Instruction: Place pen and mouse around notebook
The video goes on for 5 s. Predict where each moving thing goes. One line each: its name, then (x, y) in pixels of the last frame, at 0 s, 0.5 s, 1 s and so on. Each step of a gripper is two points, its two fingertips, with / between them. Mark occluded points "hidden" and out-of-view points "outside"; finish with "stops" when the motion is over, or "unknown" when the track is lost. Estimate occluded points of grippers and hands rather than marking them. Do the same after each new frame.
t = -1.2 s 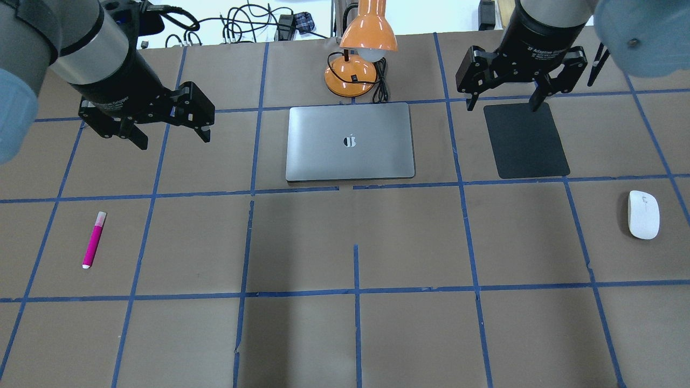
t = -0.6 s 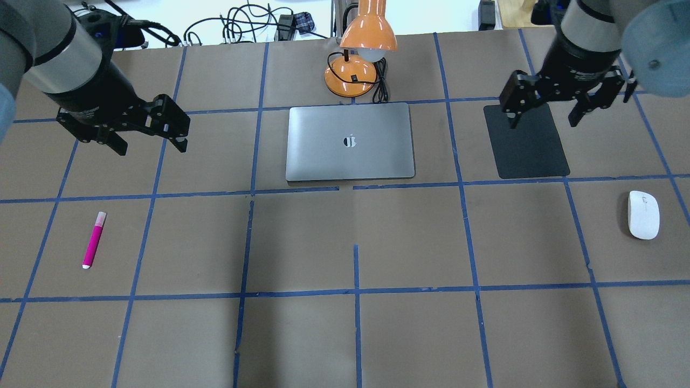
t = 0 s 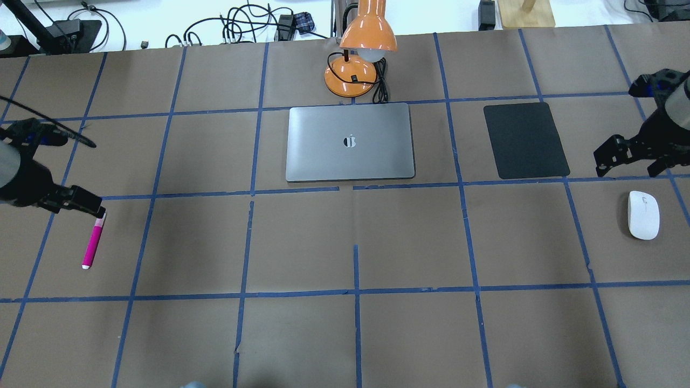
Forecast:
pink marker pen: (94, 239) (94, 239) (94, 239) (94, 240) (128, 232) (203, 228) (287, 225) (331, 226) (351, 228) (351, 235) (351, 235)
white computer mouse: (644, 214) (644, 214) (644, 214) (644, 214) (644, 214) (644, 214) (644, 214) (644, 216) (645, 219) (644, 203) (582, 145)
robot's left gripper: (63, 208)/(104, 212) (70, 235)/(104, 241) (82, 238)/(109, 242) (94, 240)/(101, 240) (123, 235)/(130, 234) (204, 216)/(210, 211) (292, 220)/(295, 213) (339, 230)/(340, 223) (351, 232)/(352, 225) (347, 231)/(352, 210) (303, 212)/(335, 184)
robot's right gripper: (600, 172)/(648, 172) (612, 193)/(657, 193) (613, 195)/(656, 195) (616, 191)/(659, 190) (621, 184)/(665, 183) (622, 183)/(665, 182) (625, 199)/(669, 197) (623, 207)/(665, 206) (628, 211)/(658, 210) (632, 196)/(660, 196) (566, 140)/(592, 137)

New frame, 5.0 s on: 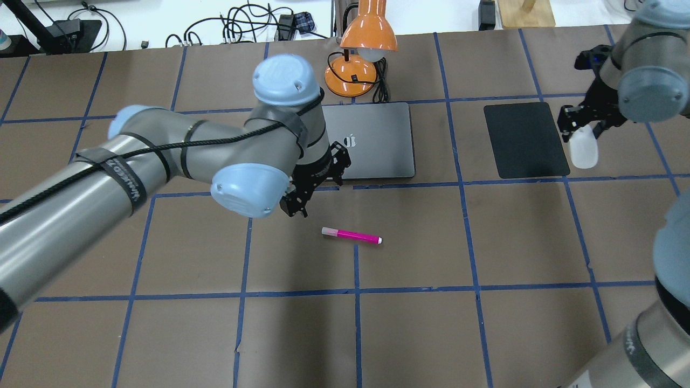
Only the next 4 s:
white computer mouse: (582, 145) (540, 142) (531, 143) stops
robot's left gripper: (303, 212)/(335, 184) (218, 178)/(269, 167) (186, 150)/(238, 147) (176, 132)/(229, 128) (172, 130)/(225, 126) (166, 129)/(220, 124) (162, 128)/(216, 123) stops
robot's right gripper: (566, 140)/(592, 137) (522, 134)/(546, 131) (514, 139)/(546, 135) (515, 123)/(552, 118) (515, 105)/(554, 97) (509, 103)/(548, 93) (507, 103)/(547, 93) (506, 102)/(545, 93) (510, 100)/(550, 90)

